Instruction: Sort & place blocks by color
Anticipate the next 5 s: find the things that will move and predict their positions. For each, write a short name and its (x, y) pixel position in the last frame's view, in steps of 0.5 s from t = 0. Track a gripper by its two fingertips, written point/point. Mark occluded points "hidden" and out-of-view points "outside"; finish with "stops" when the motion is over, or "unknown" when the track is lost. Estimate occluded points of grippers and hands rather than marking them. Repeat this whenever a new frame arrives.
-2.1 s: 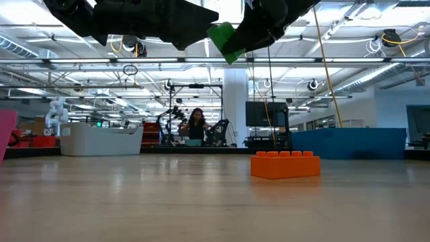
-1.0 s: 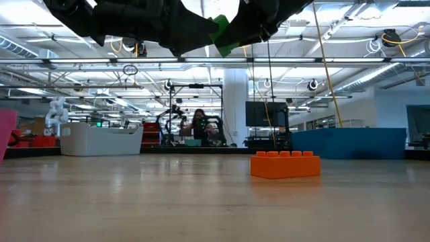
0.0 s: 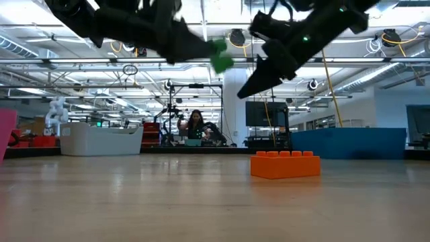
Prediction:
green toy block: (220, 56) (180, 77) (141, 99) hidden hidden hidden hidden hidden hidden hidden hidden
robot's left gripper: (216, 52)/(217, 48) (190, 75)/(195, 73) (141, 94)/(148, 94) (109, 109)/(117, 111) (99, 111)/(116, 115) (166, 80)/(175, 72) (211, 41)/(213, 29) (221, 12)/outside outside outside outside
robot's right gripper: (240, 90)/(244, 90) (265, 79)/(268, 81) (280, 73)/(282, 76) (282, 74)/(283, 77) (282, 70)/(282, 73) (283, 72)/(283, 75) (278, 60)/(273, 68) (279, 76)/(267, 88) (306, 106)/(280, 112) (297, 145)/(276, 142) (288, 156)/(271, 153)

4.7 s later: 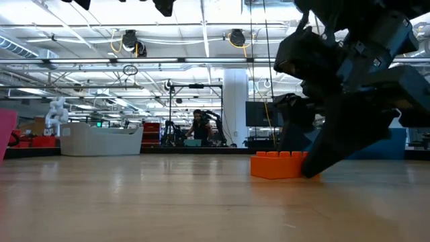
orange toy block: (285, 165) (281, 163) (294, 139) (309, 114) hidden hidden hidden hidden hidden hidden hidden
robot's left gripper: outside outside outside outside (201, 1)/outside (199, 10)/outside (199, 13)/(193, 0) (201, 12)/outside (200, 6)/outside (200, 5)/outside (194, 18)/(189, 6)
robot's right gripper: (297, 155)/(276, 151) (283, 155)/(271, 152) (267, 112)/(264, 111) (305, 105)/(307, 104) (327, 111)/(333, 109) (331, 112)/(340, 109) (309, 96)/(313, 100) (331, 65)/(331, 83) outside/(393, 48) outside outside

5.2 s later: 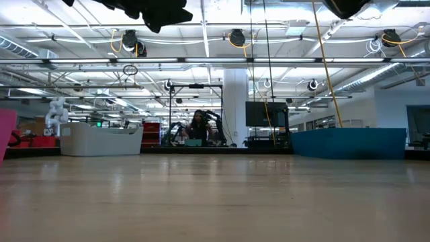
orange toy block: hidden hidden hidden hidden hidden hidden hidden (305, 79) (298, 82) (308, 91) (322, 111)
robot's left gripper: (192, 17)/(185, 4) (186, 14)/outside (180, 17)/(169, 1) (177, 23)/(167, 8) (177, 23)/(168, 7) (175, 24)/(166, 8) (176, 23)/(166, 8) (176, 23)/(166, 7) (176, 23)/(166, 7) (174, 16)/outside (181, 26)/(174, 8)
robot's right gripper: outside outside outside outside outside outside outside (322, 83)/(329, 84) (301, 85)/(307, 83) (314, 95)/(319, 92) (335, 106)/(342, 103)

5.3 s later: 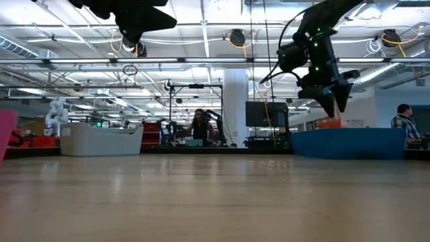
robot's left gripper: (175, 23)/(166, 2) (173, 24)/(162, 4) (172, 28)/(162, 9) (173, 28)/(163, 11) (172, 41)/(163, 28) (180, 45)/(175, 32) (197, 26)/(197, 13) (199, 30)/(201, 17) (202, 25)/(199, 7) (197, 38)/(194, 20) (202, 34)/(200, 23)
robot's right gripper: (339, 114)/(347, 109) (326, 115)/(339, 108) (296, 111)/(308, 113) (294, 104)/(304, 107) (318, 60)/(320, 71) outside/(370, 32) outside outside outside outside (349, 112)/(338, 106)

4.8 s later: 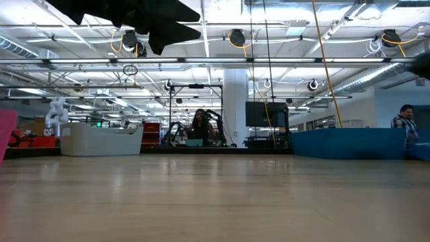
blue toy block: (423, 151) (237, 61) (219, 57) (203, 53) (201, 52) (201, 49) (201, 50) (201, 50) (201, 48) (186, 37) (147, 11)
robot's left gripper: (200, 35)/(198, 19) (201, 31)/(197, 24) (193, 46)/(189, 42) (190, 47)/(184, 45) (195, 37)/(191, 34) (194, 43)/(192, 41) (194, 44)/(192, 42) (194, 44)/(193, 42) (194, 43)/(193, 41) (187, 29)/(184, 25) (140, 5)/outside
robot's right gripper: outside (248, 72)/(248, 68) (215, 58)/(215, 54) (209, 61)/(210, 57) (208, 62)/(209, 59) (207, 60)/(208, 57) (207, 61)/(208, 58) (207, 61)/(208, 58) (206, 63)/(210, 59) (219, 83)/(222, 76) (236, 109)/(240, 100)

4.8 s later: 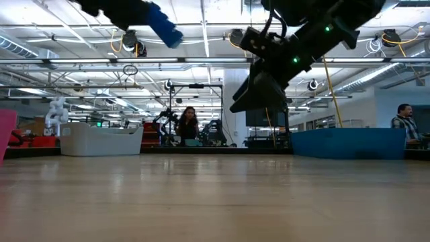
blue toy block: (163, 26) (114, 2) hidden hidden hidden hidden hidden hidden hidden hidden hidden
robot's left gripper: (160, 21)/(151, 12) outside outside outside outside (1, 62)/outside (127, 55)/(125, 50) (160, 49)/(160, 49) (168, 35)/(168, 35) (172, 40)/(172, 40) (148, 44)/(147, 44)
robot's right gripper: (233, 104)/(236, 95) (238, 110)/(241, 101) (240, 101)/(241, 93) (243, 62)/(245, 60) (245, 65)/(247, 64) (241, 62)/(244, 62) (246, 62)/(249, 62) (267, 55)/(266, 56) (267, 56)/(267, 56) (279, 41)/(279, 41) (309, 59)/(309, 59)

